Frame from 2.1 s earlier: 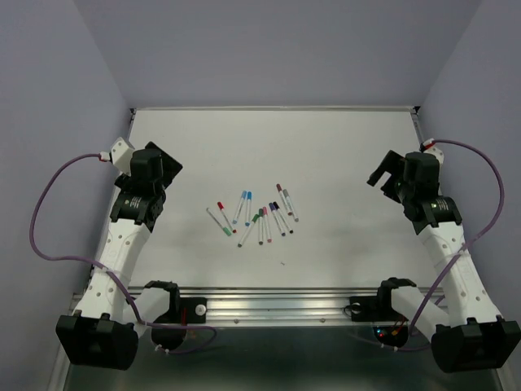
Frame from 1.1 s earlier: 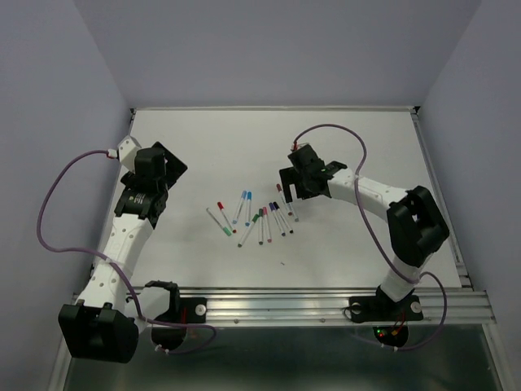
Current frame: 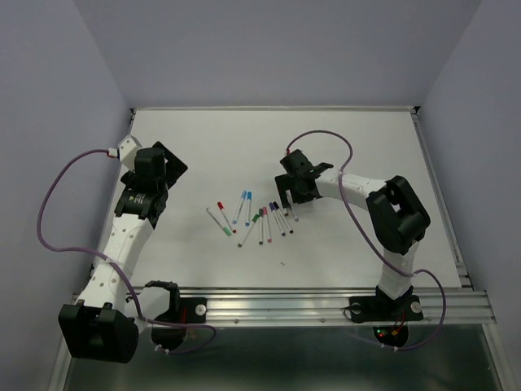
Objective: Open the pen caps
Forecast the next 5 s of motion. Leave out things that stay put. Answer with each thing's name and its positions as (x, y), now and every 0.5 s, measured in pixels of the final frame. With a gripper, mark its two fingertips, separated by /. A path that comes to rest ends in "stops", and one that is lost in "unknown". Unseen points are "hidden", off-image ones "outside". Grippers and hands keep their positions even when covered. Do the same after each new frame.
grey marker pen: (292, 205) (293, 205) (294, 204) (290, 197) (284, 189) (277, 189) (270, 191) (268, 190) (267, 189) (266, 197) (297, 189)
grey pen cap: (288, 193) (288, 193) hidden hidden (276, 174) (270, 175) (263, 176) hidden hidden hidden hidden
robot's left gripper: (156, 182)/(177, 161) (156, 182)/(177, 161) (156, 182)/(177, 161) (157, 182)/(178, 161) (202, 170)/(223, 161) (243, 171)/(260, 168) (254, 170)/(268, 168) (256, 169)/(267, 167) (261, 167)/(264, 166) (253, 174)/(257, 173) (220, 133)/(223, 130)
robot's right gripper: (288, 202)/(312, 195) (288, 204)/(305, 198) (289, 203)/(298, 200) (292, 202)/(293, 201) (283, 192)/(284, 191) (268, 190)/(269, 190) (264, 191)/(265, 190) (263, 187)/(264, 186) (262, 184)/(262, 183) (258, 202)/(259, 200) (266, 246)/(266, 245)

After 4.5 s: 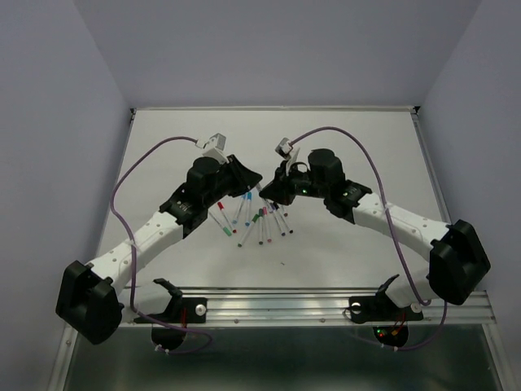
grey marker pen: (264, 197) (295, 190) (325, 184) (351, 184) stops
robot's left gripper: (255, 174)/(258, 173) (222, 132)/(225, 130) (191, 157)/(195, 154) (184, 166)/(188, 164) (184, 172)/(187, 170) (176, 175)/(196, 165) (161, 159)/(185, 143) (166, 180)/(189, 163) stops
robot's right gripper: (259, 197)/(260, 196) (266, 252)/(267, 251) (325, 178)/(327, 178) (350, 180)/(351, 180) (347, 177)/(353, 178) (336, 166)/(361, 170) (298, 167)/(324, 164) (273, 188)/(299, 184) (274, 194)/(299, 191) (277, 195)/(294, 194) (282, 198)/(289, 197)

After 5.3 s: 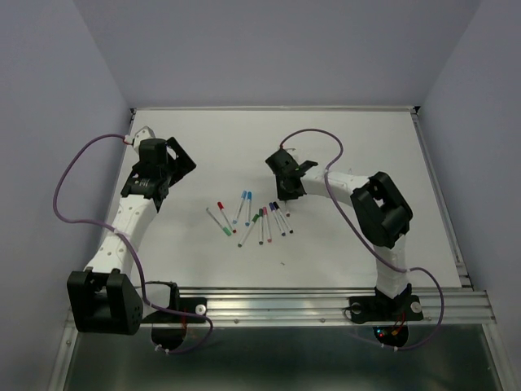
brown marker pen: (285, 200) (280, 186) (273, 178) (268, 177) (265, 178) (265, 179) (263, 181) (271, 230) (282, 231) (315, 200) (334, 182)
robot's left gripper: (167, 177)/(190, 161) (194, 169)/(217, 158) (237, 161)/(257, 155) (249, 164)/(267, 158) (252, 162)/(266, 157) (255, 160)/(264, 157) (256, 161)/(260, 160) (251, 174)/(255, 172) (207, 135)/(211, 132) (188, 180)/(192, 177) (182, 180)/(186, 177)
robot's right gripper: (284, 198)/(287, 198) (283, 187)/(285, 186) (265, 177)/(267, 175) (259, 176)/(260, 175) (258, 174)/(259, 173) (258, 175)/(259, 174) (257, 179)/(258, 178) (260, 207)/(261, 205) (273, 235)/(275, 233) (320, 184)/(322, 184) (334, 172)/(336, 173)

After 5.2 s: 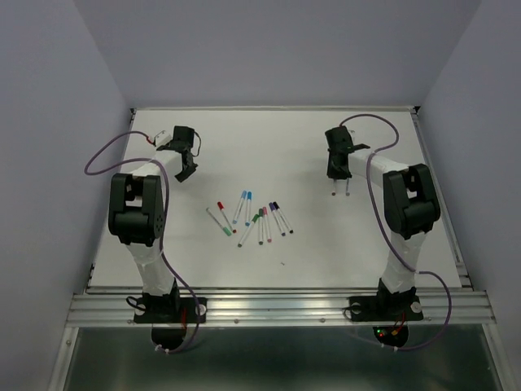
black marker pen: (283, 218) (283, 218) (283, 218) (283, 218) (283, 218) (283, 218) (284, 218) (285, 216) (287, 211) (278, 191) (265, 190)
black pen cap: (276, 205) (276, 205) (276, 205) (276, 205) (276, 205) hidden hidden hidden hidden (271, 178) (257, 175)
robot's left gripper: (182, 177)/(185, 174) (182, 176)/(186, 174) (180, 178)/(188, 171) (176, 178)/(191, 166) (170, 169)/(192, 151) (170, 179)/(192, 161) (170, 179)/(192, 161) (170, 180)/(192, 162) (171, 179)/(193, 161) (215, 170)/(236, 161) (243, 163)/(260, 160)
robot's right gripper: (336, 175)/(338, 175) (335, 175)/(345, 176) (326, 166)/(351, 168) (315, 173)/(341, 172) (284, 207)/(308, 196) (285, 219)/(307, 207) (283, 222)/(305, 209) (281, 218)/(295, 210) (284, 213)/(286, 211) (276, 195)/(279, 193) (262, 193)/(264, 192)

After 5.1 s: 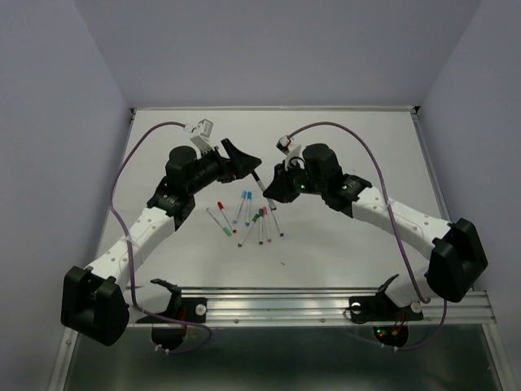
black marker pen: (264, 190) (261, 186) (256, 180) (256, 182) (242, 175) (222, 159) (238, 169) (275, 176) (319, 183) (356, 190) (360, 187)
black pen cap: (255, 175) hidden hidden hidden (232, 162) (211, 148) (227, 157) hidden hidden hidden (194, 190)
robot's left gripper: (243, 163)/(260, 160) (247, 162)/(262, 160) (251, 161)/(261, 159) (251, 158)/(254, 158) (216, 145)/(219, 143) (207, 142)/(210, 139) (230, 153)/(233, 151) (211, 146)/(213, 144) (182, 160)/(185, 157) (183, 189)/(186, 186) (182, 190)/(189, 183)
robot's right gripper: (262, 193)/(264, 192) (259, 189)/(261, 187) (254, 183)/(256, 182) (254, 183)/(256, 181) (262, 238)/(262, 238) (254, 218)/(261, 208) (234, 176)/(240, 169) (259, 213)/(261, 211) (304, 198)/(307, 197) (354, 188)/(357, 189) (359, 183)/(364, 185)

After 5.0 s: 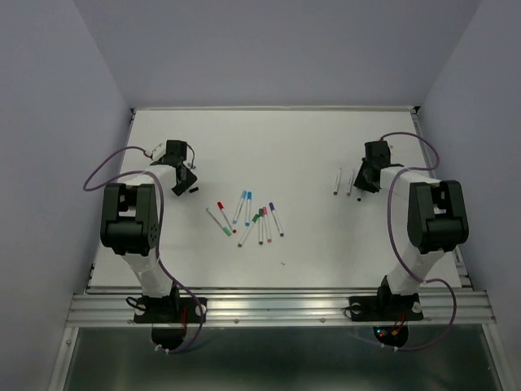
purple-capped marker pen: (276, 219) (276, 219) (276, 219) (276, 219) (277, 219) (280, 218) (271, 199) (262, 188) (259, 189) (250, 178) (243, 169)
robot's left gripper: (181, 190)/(189, 183) (170, 174)/(190, 155) (177, 172)/(199, 155) (179, 178)/(201, 162) (179, 178)/(201, 162) (201, 176)/(224, 165) (239, 169)/(258, 165) (249, 168)/(261, 166) (255, 168)/(258, 167) (251, 187)/(254, 185) (229, 135)/(232, 132)
robot's right gripper: (358, 184)/(365, 186) (355, 169)/(380, 178) (279, 202)/(304, 192) (270, 218)/(293, 207) (274, 217)/(278, 215) (280, 215)/(280, 214) (268, 189)/(269, 189) (259, 185)/(259, 185) (256, 188)/(256, 188) (256, 210)/(256, 210) (268, 261)/(268, 261)

